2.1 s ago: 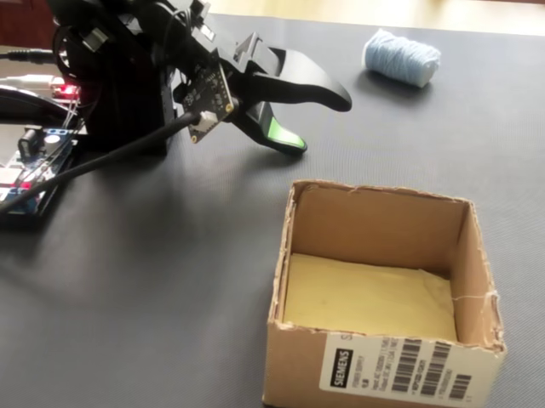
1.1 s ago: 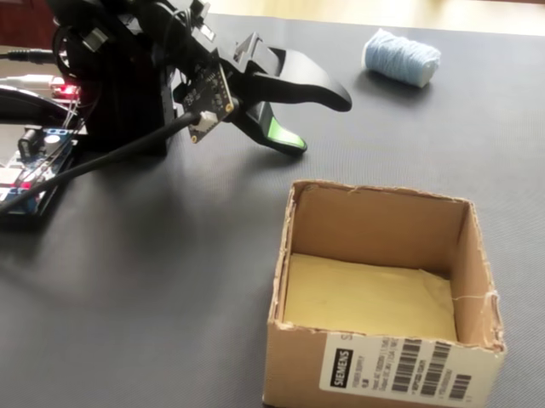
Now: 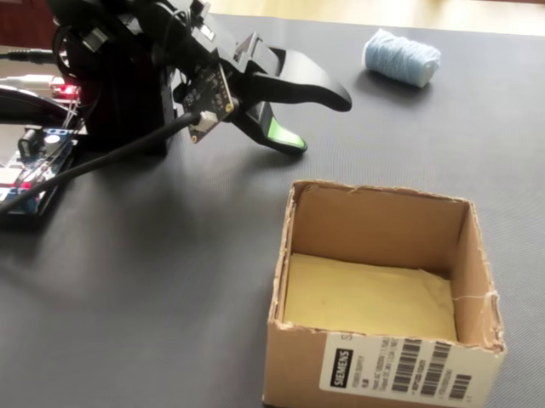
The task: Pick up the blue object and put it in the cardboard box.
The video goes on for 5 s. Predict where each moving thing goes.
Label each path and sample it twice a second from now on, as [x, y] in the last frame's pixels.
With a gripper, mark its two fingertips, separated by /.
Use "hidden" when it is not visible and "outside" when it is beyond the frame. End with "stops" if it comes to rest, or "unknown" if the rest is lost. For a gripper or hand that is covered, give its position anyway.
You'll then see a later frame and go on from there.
black robot gripper: [304, 150]/[348, 106] [304, 150]/[348, 106] [304, 150]/[348, 106] [304, 150]/[348, 106] [303, 138]/[346, 92] [297, 121]/[338, 71] [295, 108]/[334, 57] [315, 93]/[359, 43] [347, 75]/[395, 33] [375, 69]/[424, 30] [379, 76]/[428, 38]

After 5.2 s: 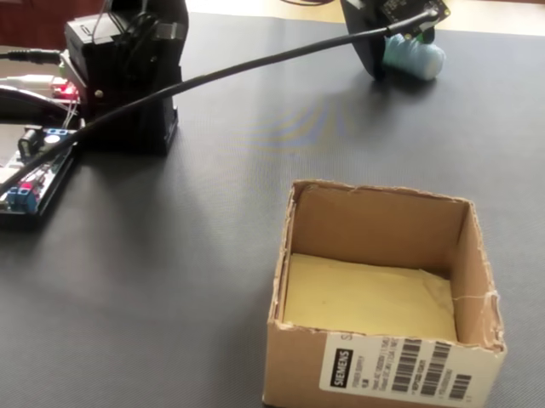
light blue yarn spool: [410, 54] [412, 53] [411, 48] [407, 39] [403, 31] [394, 56] [374, 99] [367, 176] [367, 253] [367, 299] [367, 299]
black robot gripper: [381, 78]/[429, 41] [389, 73]/[429, 42] [395, 67]/[429, 38] [396, 61]/[430, 28] [397, 54]/[431, 18] [385, 80]/[417, 55] [356, 131]/[387, 111] [362, 195]/[376, 198] [367, 199]/[392, 194] [396, 164]/[435, 132] [420, 94]/[464, 26]

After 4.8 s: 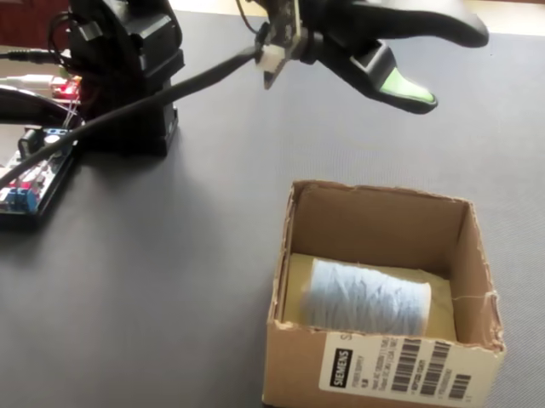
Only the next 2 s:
black robot gripper: [434, 105]/[485, 41] [399, 76]/[432, 4] [367, 101]/[404, 39] [336, 126]/[377, 73] [305, 150]/[349, 107]

